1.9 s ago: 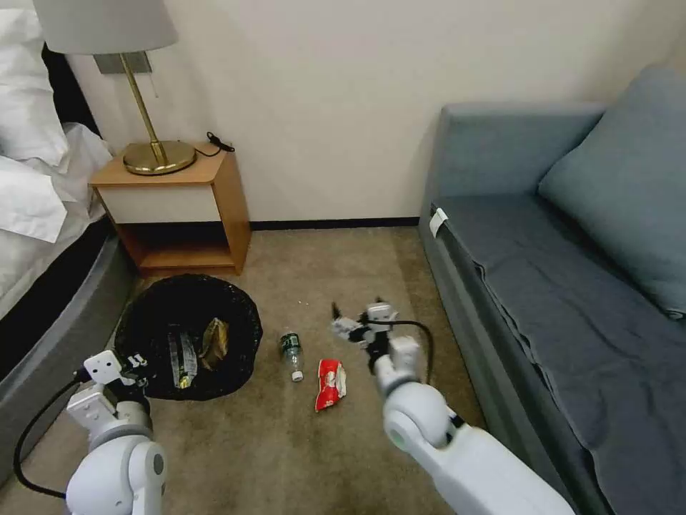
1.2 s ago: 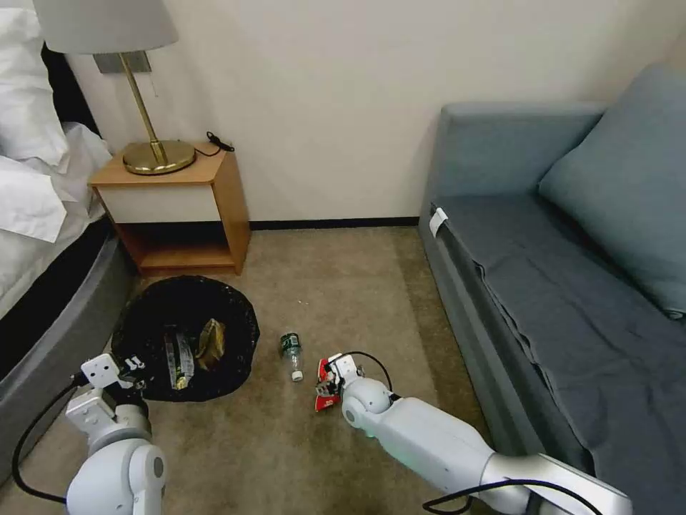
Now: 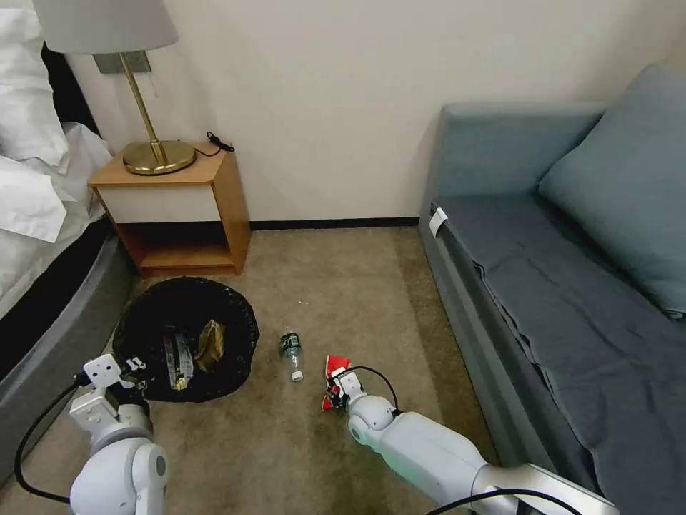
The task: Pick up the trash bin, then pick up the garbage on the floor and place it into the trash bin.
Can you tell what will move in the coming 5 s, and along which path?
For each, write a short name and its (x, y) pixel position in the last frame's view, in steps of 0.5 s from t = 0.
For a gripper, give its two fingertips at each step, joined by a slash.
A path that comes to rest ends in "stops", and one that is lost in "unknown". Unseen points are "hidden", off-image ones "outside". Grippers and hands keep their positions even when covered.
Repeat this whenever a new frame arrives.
trash bin with black liner: (185, 340) (187, 340) (191, 340) (200, 344) (209, 348) (212, 346) (212, 345) (209, 344) (205, 345) (200, 347) (193, 345)
red and white snack wrapper: (336, 383) (335, 374) (331, 355) (317, 294) (251, 283) (222, 322) (208, 348) (203, 365) (200, 374) (196, 378) (189, 377)
robot's left gripper: (127, 352)/(128, 351) (128, 350)/(130, 349) (131, 350)/(132, 349) (140, 353)/(142, 352) (153, 356)/(154, 355) (158, 352)/(159, 352) (159, 351)/(160, 351) (155, 350)/(156, 350) (146, 350)/(147, 349) (141, 354)/(143, 354) (132, 351)/(134, 351)
robot's right gripper: (347, 381)/(331, 389) (338, 382)/(338, 382) (340, 363)/(340, 363) (338, 302)/(338, 302) (251, 287)/(251, 287) (227, 337)/(223, 339) (239, 332)/(209, 347) (303, 227)/(256, 244) (497, 199)/(437, 207) (471, 255)/(414, 260) (461, 257)/(406, 263)

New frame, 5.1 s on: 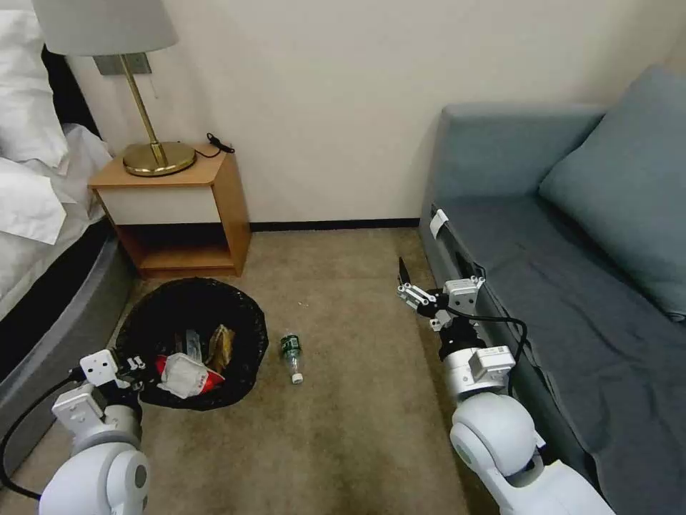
plastic bottle with green label: (292, 357) (288, 376) (286, 396) (286, 401) (285, 404) (285, 404) (285, 404) (285, 404) (291, 403) (278, 353) (259, 291)
robot's left gripper: (131, 350)/(133, 350) (129, 350)/(130, 349) (131, 351)/(133, 350) (127, 349)/(129, 348) (128, 348)/(129, 348) (125, 354)/(127, 353) (124, 356)/(125, 355) (125, 355)/(126, 354) (124, 355)/(126, 354) (125, 355)/(126, 355) (142, 360)/(143, 359)
robot's right gripper: (458, 256)/(403, 262) (450, 256)/(396, 263) (443, 260)/(391, 266) (414, 258)/(366, 264) (332, 315)/(294, 326) (311, 367)/(278, 386) (302, 386)/(270, 408) (304, 390)/(274, 413) (302, 396)/(282, 412) (312, 376)/(304, 381) (281, 280)/(271, 283)

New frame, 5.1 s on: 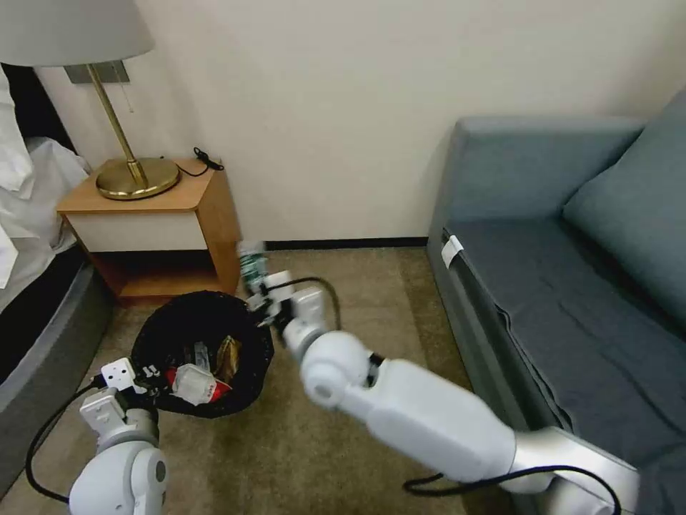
trash bin with black liner: (203, 354) (205, 353) (208, 354) (207, 370) (209, 390) stops
red and white snack wrapper: (197, 384) (200, 384) (203, 385) (214, 400) (219, 417) stops
plastic bottle with green label: (255, 279) (221, 322) (217, 357) (222, 380) (222, 401) stops
robot's left gripper: (145, 361)/(146, 360) (149, 361)/(150, 360) (153, 359)/(155, 359) (157, 385)/(158, 384) (161, 411)/(162, 411) (149, 409)/(164, 397) (134, 337)/(182, 327) (164, 316)/(216, 318) (169, 313)/(224, 318) (157, 315)/(215, 317) (156, 317)/(214, 318)
robot's right gripper: (258, 288)/(247, 292) (223, 341)/(206, 350) (245, 327)/(203, 348) (254, 290)/(204, 311) (273, 284)/(225, 302) (287, 283)/(239, 299) (330, 253)/(283, 263) (485, 226)/(425, 226) (509, 265)/(447, 258) (505, 274)/(444, 268) (507, 278)/(446, 272)

